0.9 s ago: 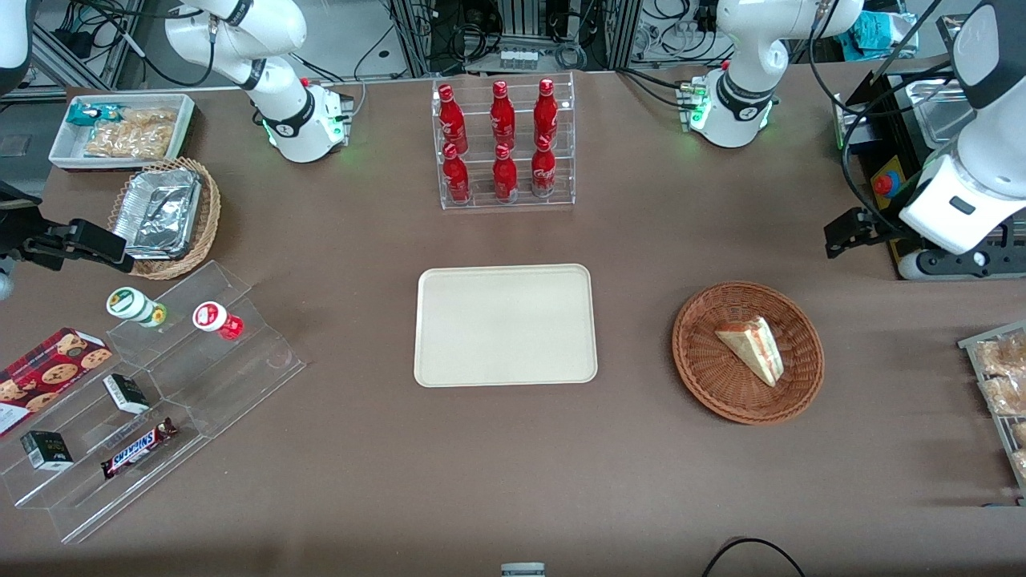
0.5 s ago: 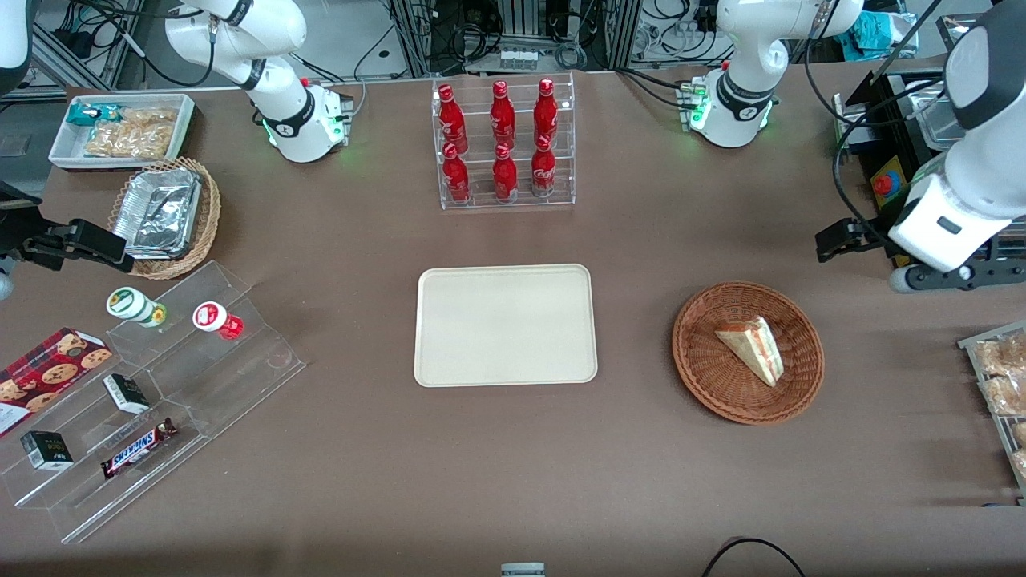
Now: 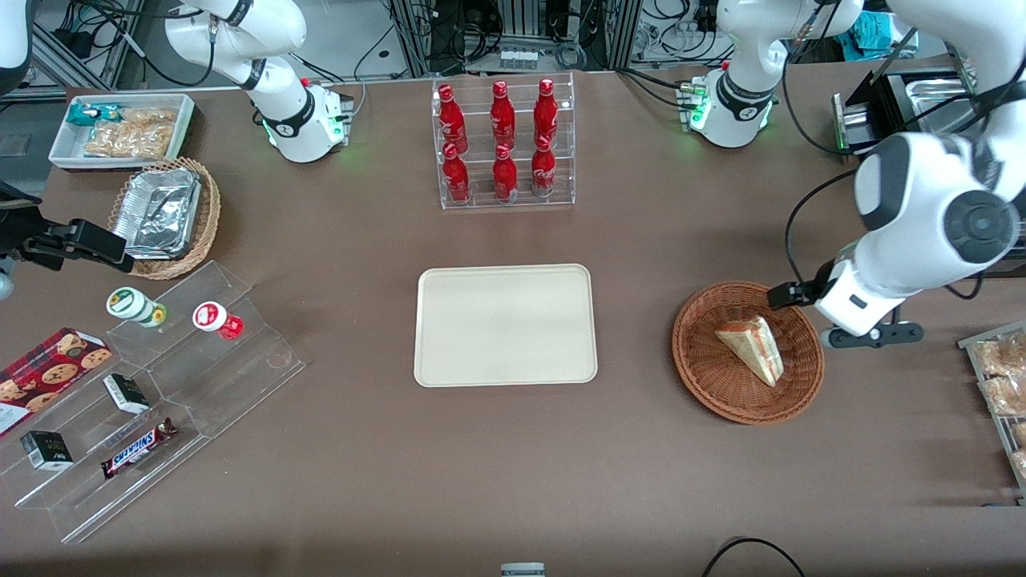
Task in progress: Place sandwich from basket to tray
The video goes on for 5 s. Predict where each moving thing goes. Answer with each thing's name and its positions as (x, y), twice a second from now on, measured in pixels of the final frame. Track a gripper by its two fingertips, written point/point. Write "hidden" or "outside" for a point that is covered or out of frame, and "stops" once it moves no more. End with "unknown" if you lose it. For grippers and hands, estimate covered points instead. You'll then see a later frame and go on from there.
triangular sandwich: (753, 348) (753, 348) (753, 348) (753, 351) (693, 348) (627, 345) (562, 334) (506, 322) stops
gripper: (776, 304)/(827, 299) (755, 330)/(793, 309) (739, 346)/(762, 313) (741, 341)/(753, 325) (728, 325)/(734, 321) (636, 313)/(643, 312) (544, 306)/(551, 304) (502, 296)/(508, 294) (487, 303)/(516, 298) (536, 304)/(581, 288) (631, 312)/(680, 299)

